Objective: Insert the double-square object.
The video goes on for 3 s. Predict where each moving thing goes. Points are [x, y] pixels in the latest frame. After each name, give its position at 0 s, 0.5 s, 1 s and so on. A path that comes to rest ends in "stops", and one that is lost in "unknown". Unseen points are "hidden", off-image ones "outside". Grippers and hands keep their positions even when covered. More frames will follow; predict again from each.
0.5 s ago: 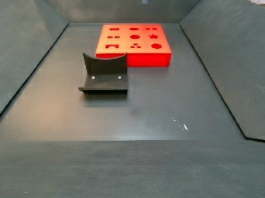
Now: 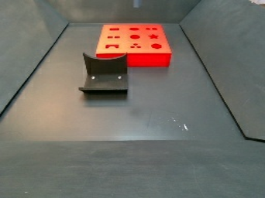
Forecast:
blue-gray double-square peg: [137, 3] [129, 5] [122, 8] [118, 10] [119, 13] [119, 16] [117, 17]

